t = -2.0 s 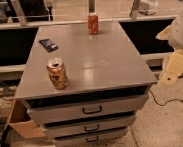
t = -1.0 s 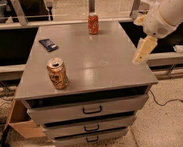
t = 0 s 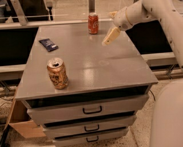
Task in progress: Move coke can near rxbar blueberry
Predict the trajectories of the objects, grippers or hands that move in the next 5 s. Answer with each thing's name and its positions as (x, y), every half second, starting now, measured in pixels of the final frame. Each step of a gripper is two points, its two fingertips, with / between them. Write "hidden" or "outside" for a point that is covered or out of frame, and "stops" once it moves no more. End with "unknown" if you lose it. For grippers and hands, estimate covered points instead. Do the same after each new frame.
red coke can: (93, 24) (93, 24) (93, 24) (93, 23) (93, 23) (92, 22) (92, 22) (94, 21) (99, 17) (100, 14) (95, 13)
robot gripper with yellow fingers: (103, 44)/(108, 14) (94, 40)/(101, 15) (85, 35)/(95, 14) (83, 32)/(92, 14) (80, 28)/(90, 13) (79, 26)/(89, 13) (81, 26)/(88, 16) (88, 22)/(90, 17) (94, 18)/(95, 13) (96, 14)/(97, 10) (90, 13)/(92, 8)

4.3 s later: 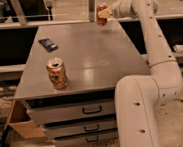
red coke can: (102, 15) (97, 13) (92, 12) (86, 12) (80, 16) (75, 25) (73, 27) (68, 30) (63, 33) (63, 34) (63, 34)
robot gripper with yellow fingers: (98, 15)/(99, 10) (92, 13)/(94, 9) (87, 12)/(89, 7) (81, 12)/(83, 8) (75, 15)/(77, 10) (70, 24)/(72, 19) (68, 26)/(69, 21) (63, 29)/(65, 24) (58, 32)/(60, 27) (58, 33)/(59, 28) (58, 34)/(59, 29)

